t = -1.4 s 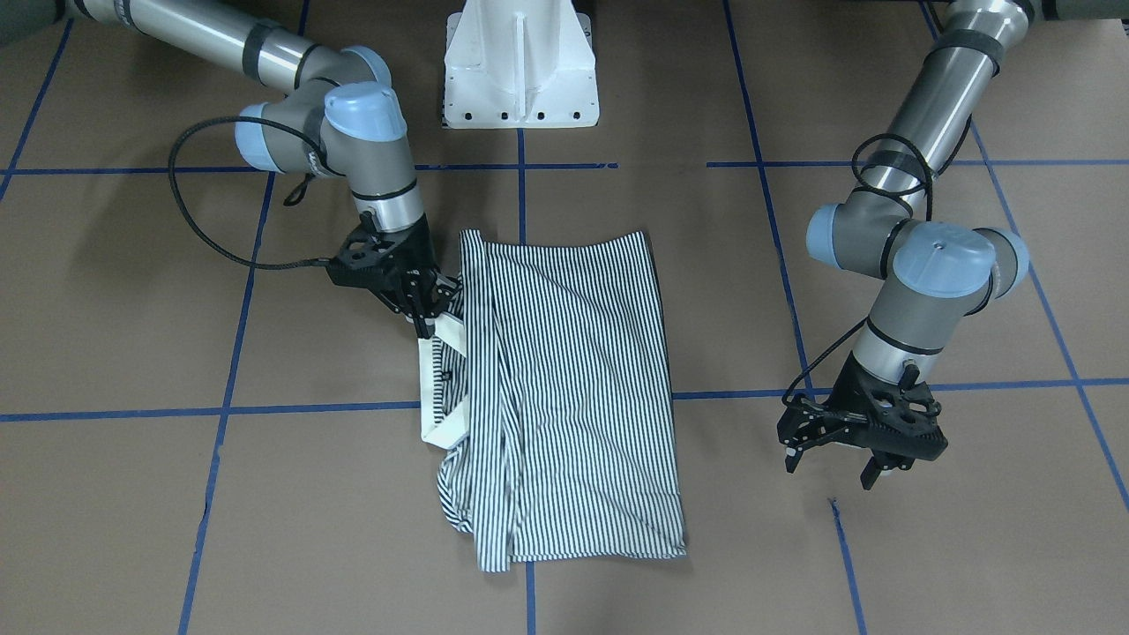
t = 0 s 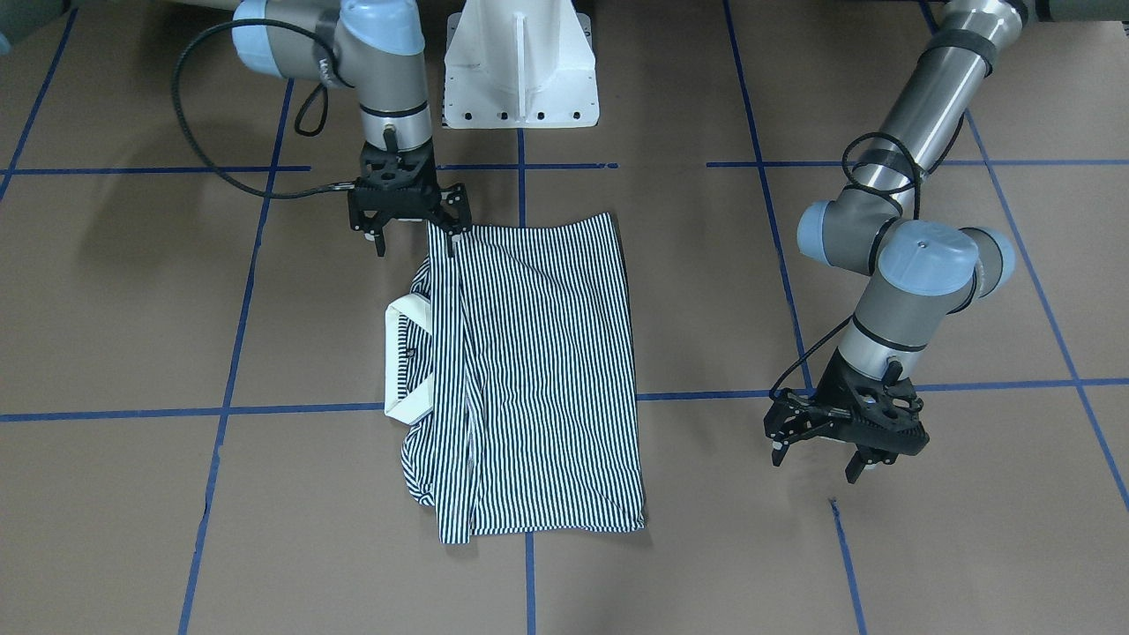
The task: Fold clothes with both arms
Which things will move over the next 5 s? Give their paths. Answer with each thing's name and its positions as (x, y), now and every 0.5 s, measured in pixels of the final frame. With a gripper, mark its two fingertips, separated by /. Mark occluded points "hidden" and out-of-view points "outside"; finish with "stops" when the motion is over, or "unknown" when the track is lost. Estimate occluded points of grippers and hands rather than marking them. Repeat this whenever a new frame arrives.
robot's left gripper: (845, 479)/(777, 463) (842, 479)/(773, 462) (834, 476)/(767, 460) (832, 476)/(765, 459) (827, 474)/(760, 457) (823, 472)/(756, 455) (817, 469)/(751, 452) (808, 466)/(742, 448) (801, 461)/(735, 442) stops
robot's right gripper: (449, 256)/(386, 256) (459, 228)/(412, 235) (451, 224)/(434, 228) (439, 224)/(438, 224) (415, 229)/(415, 229) (411, 214)/(411, 214) (427, 212)/(397, 213) (457, 260)/(394, 263) (463, 299)/(400, 301) (451, 306)/(390, 308) (424, 320)/(362, 323)

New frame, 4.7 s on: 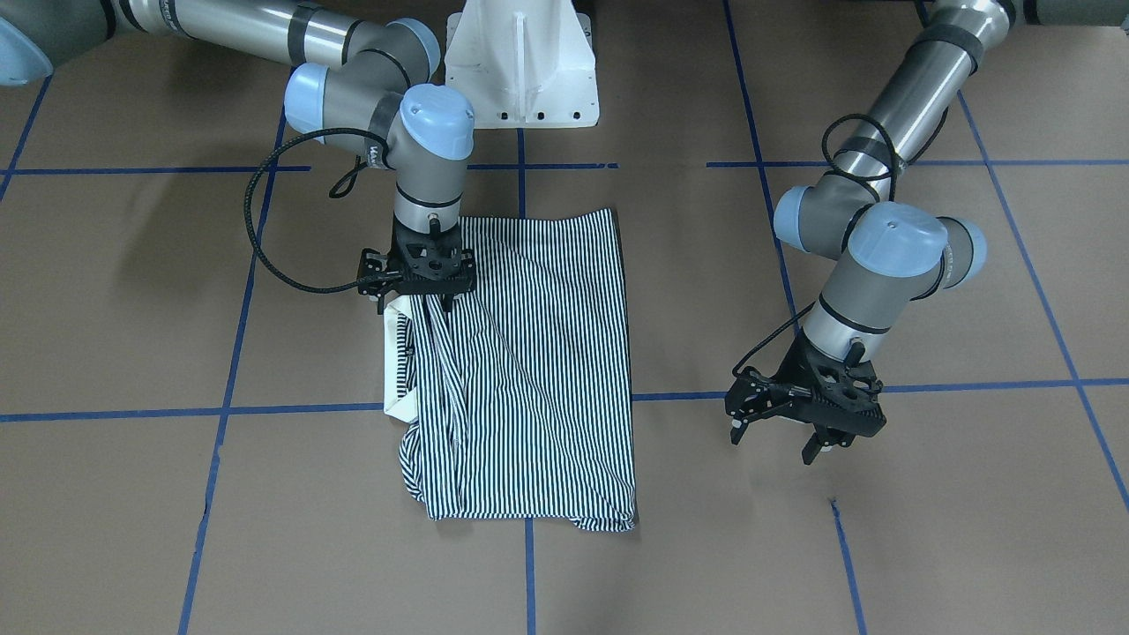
striped shirt with white collar: (517, 367) (517, 367) (517, 367) (517, 367) (517, 367) (517, 367) (495, 376) (473, 385) (460, 390) stops
robot's right gripper: (445, 310)/(383, 312) (386, 336)/(321, 340) (346, 351)/(277, 354) (422, 368)/(352, 371) (463, 384)/(394, 385) (460, 386)/(395, 386) (453, 389)/(389, 390) (394, 412)/(326, 416) (319, 436)/(244, 444) (339, 442)/(262, 452) (383, 468)/(307, 474)

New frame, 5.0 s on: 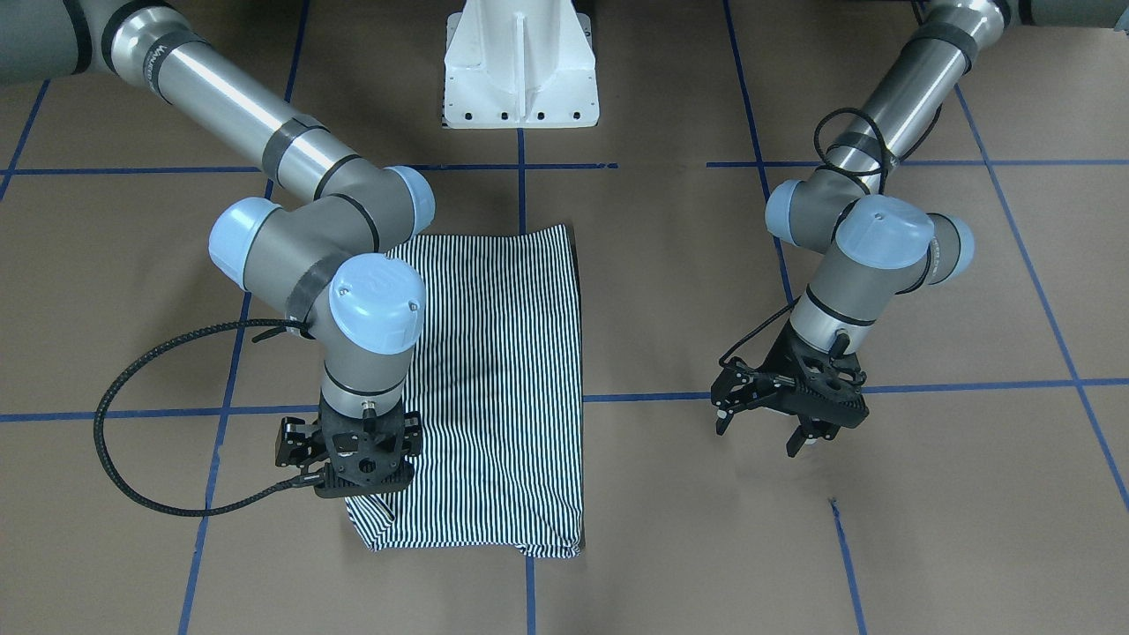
robot's left gripper: (785, 453)/(720, 432) (784, 452)/(719, 432) (783, 451)/(718, 430) (759, 434)/(695, 414) (667, 344)/(611, 326) (609, 257)/(556, 240) (592, 235)/(543, 227) (585, 241)/(546, 240) (574, 248)/(549, 249) (573, 250)/(549, 251) (559, 248)/(558, 248)
robot's right gripper: (383, 469)/(307, 475) (360, 479)/(285, 486) (266, 512)/(182, 524) (268, 493)/(182, 510) (314, 363)/(239, 369) (355, 246)/(293, 250) (390, 226)/(343, 226) (399, 225)/(366, 226) stops

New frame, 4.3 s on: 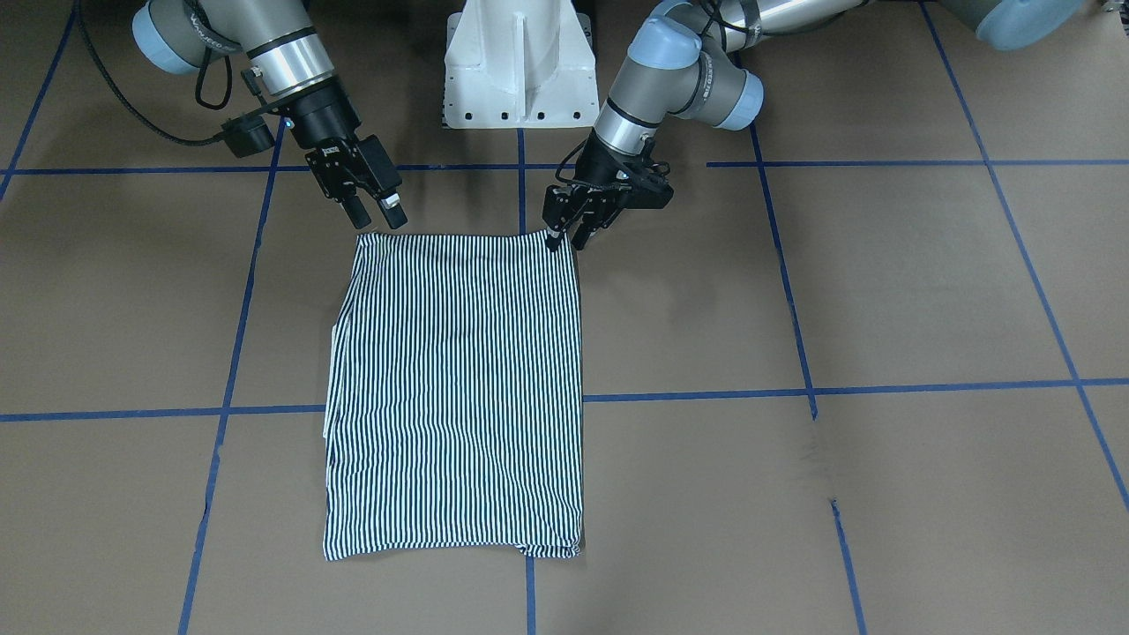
striped shirt with white collar: (455, 392) (456, 390) (457, 389) (467, 378) (481, 366) (487, 360) stops
robot's left gripper: (573, 249)/(549, 250) (565, 250)/(553, 250) (557, 246)/(557, 246) (585, 230)/(584, 230) (597, 215)/(597, 215) (596, 214)/(595, 214) (594, 212)/(593, 212) (592, 210)/(591, 210) (588, 208)/(588, 208) stops
robot's right gripper: (400, 229)/(366, 229) (402, 229)/(368, 230) (405, 228)/(371, 228) (417, 219)/(383, 219) (431, 216)/(399, 209) (461, 223)/(428, 208) (462, 231)/(427, 212) (458, 238)/(422, 218) (463, 247)/(428, 227) (459, 245)/(423, 225) (456, 243)/(420, 221)

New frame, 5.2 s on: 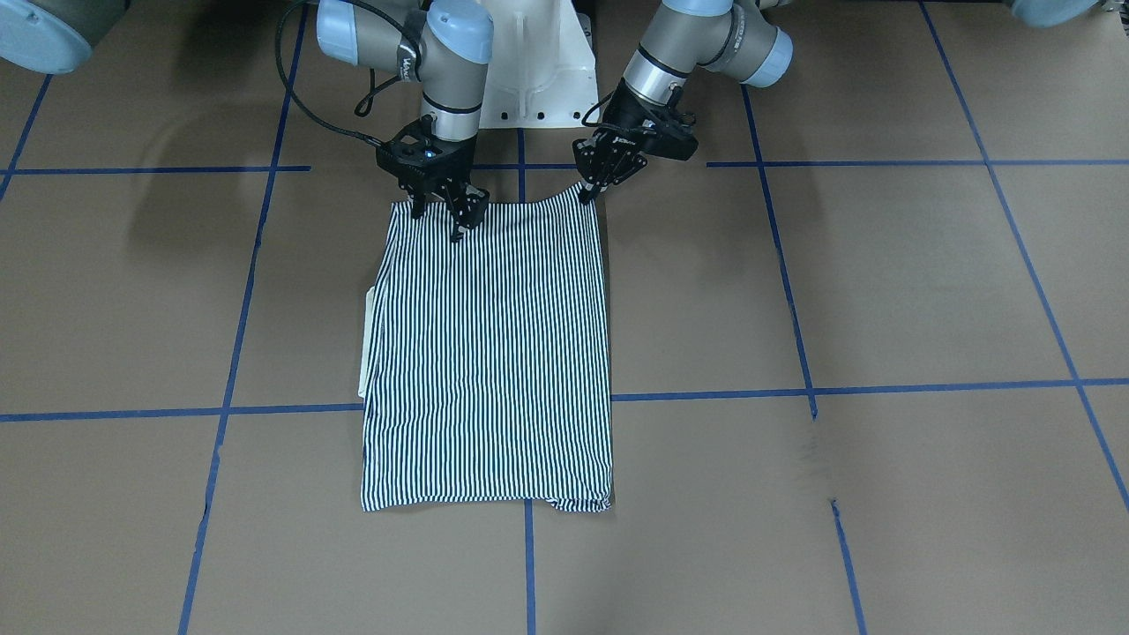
striped shirt with white collar: (489, 353) (489, 351) (489, 348) (494, 312) (500, 277) (504, 279) (507, 290) (511, 301) (512, 305) (511, 307) (505, 311)
robot's left gripper: (583, 205)/(582, 205) (582, 205)/(582, 205) (582, 204)/(581, 204) (578, 201)/(577, 201) (580, 140)/(579, 140) (589, 95)/(588, 94) (592, 184)/(591, 184) (601, 271)/(600, 271) (606, 331)/(605, 331) (609, 340)/(608, 340) (609, 341)/(608, 341)
robot's right gripper: (456, 241)/(420, 220) (452, 241)/(417, 221) (446, 237)/(430, 228) (448, 219)/(445, 217) (454, 160)/(451, 159) (448, 126)/(445, 125) (452, 193)/(449, 192) (457, 281)/(454, 280) (461, 312)/(458, 311) (455, 325)/(452, 324) (440, 344)/(435, 341)

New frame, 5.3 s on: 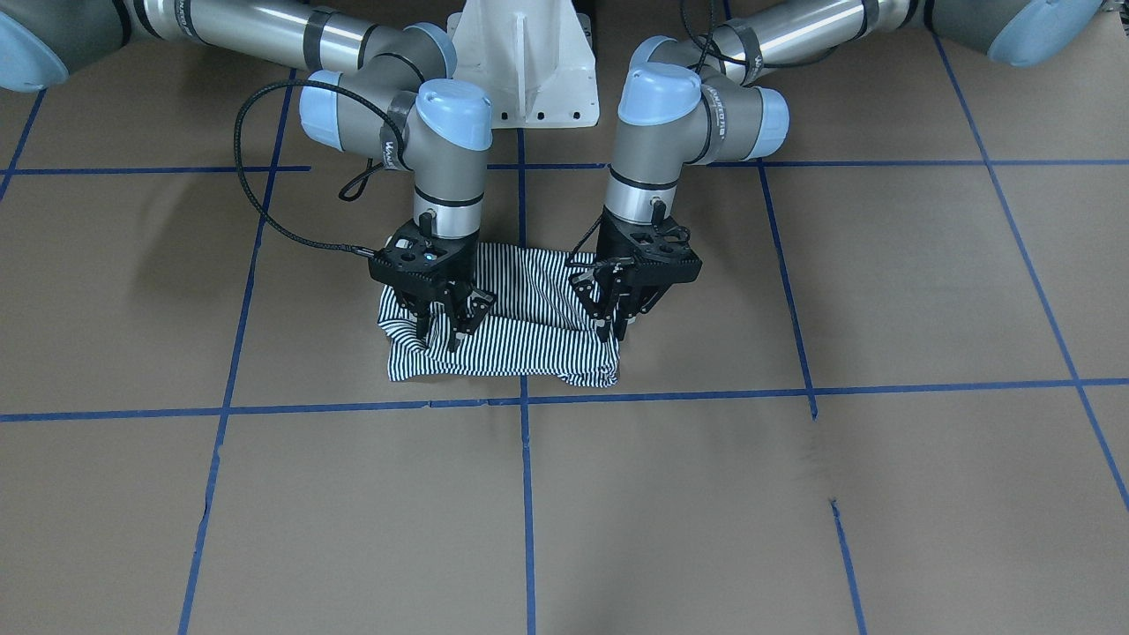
robot's left gripper: (615, 340)/(603, 341) (690, 336)/(632, 329) (709, 333)/(641, 323) (709, 333)/(641, 322) (708, 333)/(641, 322) (670, 324)/(607, 320) (628, 341)/(568, 344) (632, 359)/(572, 363) (677, 414)/(614, 417) (729, 437)/(660, 428) (743, 430)/(674, 418)
robot's right gripper: (452, 349)/(425, 339) (492, 328)/(430, 313) (503, 306)/(442, 300) (475, 343)/(412, 337) (399, 435)/(328, 425) (360, 471)/(281, 469) (369, 467)/(290, 467) (369, 467)/(290, 467) (387, 448)/(310, 448) (459, 387)/(391, 383) (450, 363)/(418, 359)

